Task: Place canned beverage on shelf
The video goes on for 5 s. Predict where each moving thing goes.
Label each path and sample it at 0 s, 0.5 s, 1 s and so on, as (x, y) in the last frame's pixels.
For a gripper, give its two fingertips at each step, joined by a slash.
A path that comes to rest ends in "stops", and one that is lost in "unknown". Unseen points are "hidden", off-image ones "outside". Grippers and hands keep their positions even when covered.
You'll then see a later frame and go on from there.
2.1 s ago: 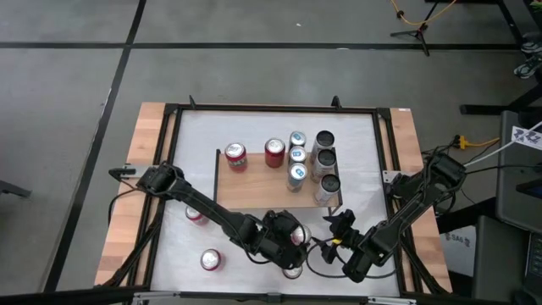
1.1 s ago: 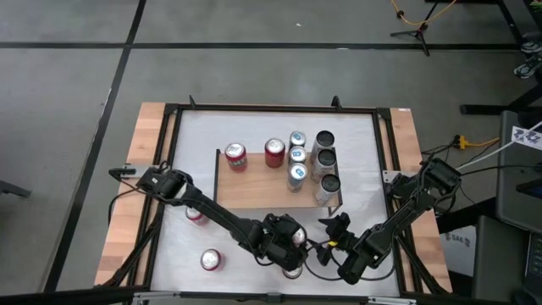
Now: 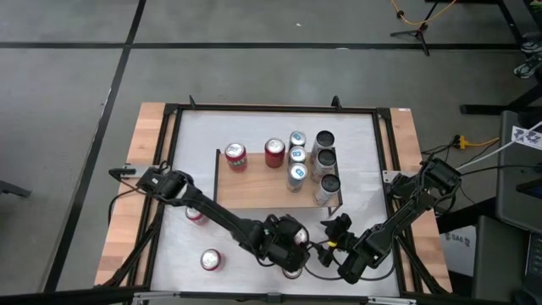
red soda can with silver top: (300, 236) (302, 234) (294, 226) (283, 210) (276, 194) (274, 180) (260, 174) (244, 177) (255, 175) (265, 173) (272, 172)
robot's left gripper: (294, 229)/(306, 242) (295, 227)/(308, 242) (286, 217)/(300, 232) (276, 204)/(291, 219) (267, 183)/(283, 196) (264, 172)/(280, 184) (253, 164)/(269, 177) (237, 167)/(253, 180) (253, 178)/(268, 190) (267, 167)/(281, 178) (267, 166)/(283, 178)
robot's right gripper: (309, 241)/(320, 223) (314, 247)/(324, 228) stops

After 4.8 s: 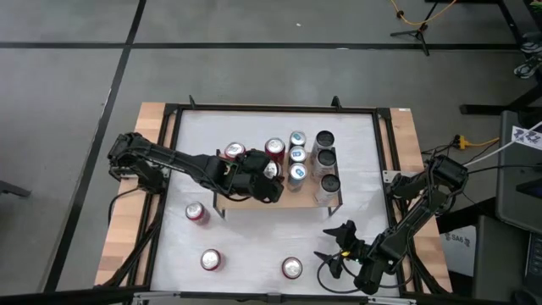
robot's left gripper: (267, 166)/(282, 177) (268, 166)/(283, 178) (269, 163)/(285, 175) (271, 162)/(287, 173) (276, 158)/(291, 170) (276, 187)/(287, 205) (246, 243)/(253, 261) (205, 254)/(215, 273) (207, 255)/(211, 279) (211, 252)/(212, 277) (209, 249)/(210, 273)

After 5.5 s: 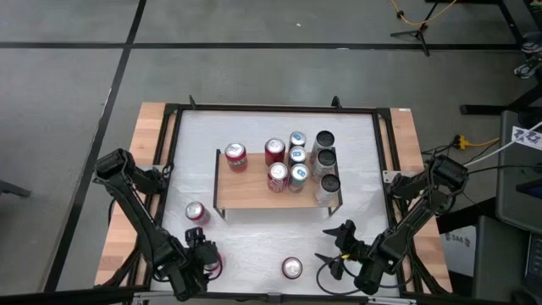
red soda can with silver top: (212, 261) (212, 261) (214, 257) (217, 249) (221, 242) (216, 239) (213, 236) stops
robot's left gripper: (210, 250)/(212, 272) (210, 250)/(214, 271) (209, 251)/(216, 266) (211, 248)/(225, 253) (210, 238)/(224, 244) (203, 230)/(218, 234) (201, 232)/(218, 237) (200, 232)/(219, 237) stops

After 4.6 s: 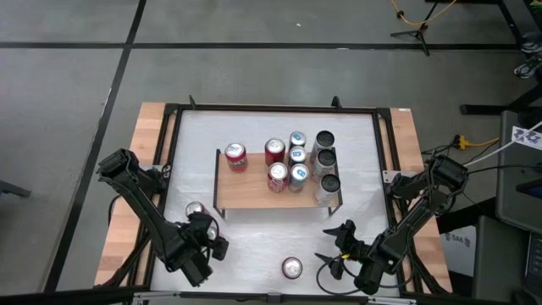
robot's left gripper: (200, 231)/(222, 239) (201, 229)/(220, 242) (205, 224)/(215, 247) (206, 225)/(211, 250) (207, 226)/(212, 250) (210, 227)/(212, 252) (212, 225)/(213, 251) (212, 228)/(213, 248) (204, 233)/(219, 242) (204, 235)/(221, 242) (206, 233)/(223, 239)

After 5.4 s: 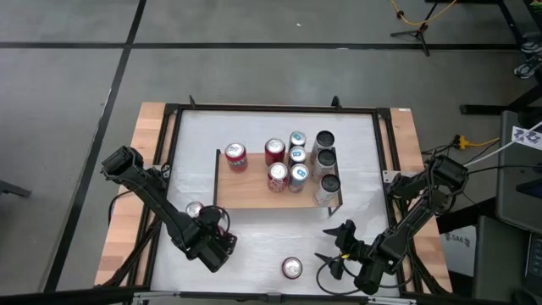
robot's left gripper: (206, 232)/(226, 239) (204, 233)/(224, 243) (207, 228)/(221, 247) (213, 226)/(214, 250) (215, 226)/(214, 250) (217, 228)/(218, 253) (218, 231)/(215, 252) (214, 232)/(223, 246) stops

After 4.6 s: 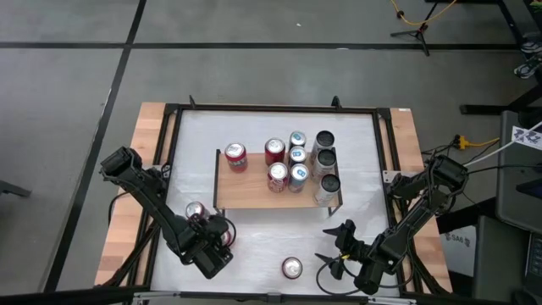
red soda can with silver top: (224, 238) (224, 239) (224, 240) (224, 239) (224, 238) (225, 237) (225, 237) (235, 242) (239, 209) (243, 181) (245, 178)
robot's left gripper: (212, 231)/(226, 247) (214, 230)/(225, 248) (218, 227)/(222, 248) (223, 222)/(226, 244) (224, 224)/(227, 246) (225, 225)/(228, 246) (225, 228)/(227, 245) (234, 236)/(237, 254) (241, 202)/(243, 221) (241, 175)/(243, 193) (242, 170)/(243, 188)

